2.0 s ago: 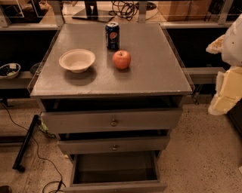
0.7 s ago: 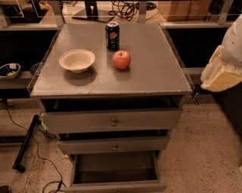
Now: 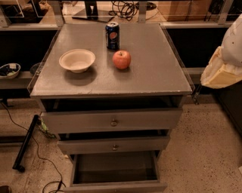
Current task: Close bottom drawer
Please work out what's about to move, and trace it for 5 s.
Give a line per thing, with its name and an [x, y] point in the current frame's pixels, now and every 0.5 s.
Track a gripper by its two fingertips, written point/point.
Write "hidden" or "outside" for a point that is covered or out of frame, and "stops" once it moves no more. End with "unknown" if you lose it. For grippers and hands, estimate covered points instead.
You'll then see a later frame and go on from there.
white robot gripper with yellow fingers: [202, 78]/[202, 84] [200, 104]/[200, 110] [198, 130]/[199, 135] [197, 160]/[197, 164] [192, 175]/[192, 179] [185, 184]/[185, 186] [178, 191]/[178, 191] [171, 191]/[171, 191] [164, 191]/[164, 191] [156, 191]/[157, 191] [147, 191]/[147, 191]

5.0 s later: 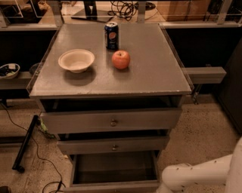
white robot gripper with yellow fingers: [147, 191]/[147, 191] [146, 191]/[146, 191] [144, 191]/[145, 191] [145, 191]/[145, 191] [145, 191]/[146, 191] [144, 191]/[145, 191] [142, 191]/[143, 191] [139, 191]/[140, 191] [137, 191]/[137, 191] stops

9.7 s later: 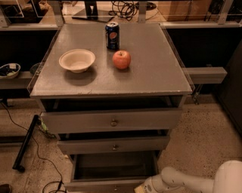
white robot gripper with yellow fingers: [134, 189]/[135, 191] [134, 189]/[135, 191] [134, 188]/[135, 191] [133, 187]/[135, 190] [133, 186]/[134, 190] [132, 184]/[133, 188] [131, 183]/[133, 187] [130, 182]/[132, 185] [130, 181]/[131, 185] [129, 181]/[131, 185] [128, 180]/[130, 183]

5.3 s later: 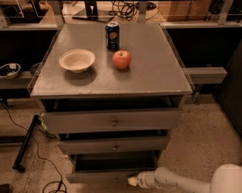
grey wooden drawer with metal knob: [115, 167] [115, 166] [115, 166] [115, 165] [115, 164] [115, 163] [115, 162] [115, 161] [115, 160] stops
white robot gripper with yellow fingers: [128, 179]/[129, 182] [127, 178]/[129, 182] [127, 178]/[128, 182] [126, 176]/[128, 180] [126, 173]/[127, 177] [125, 171]/[126, 175] [124, 170]/[125, 173] [123, 168]/[125, 171] [123, 166]/[124, 170] [122, 164]/[123, 168] [122, 162]/[123, 166]

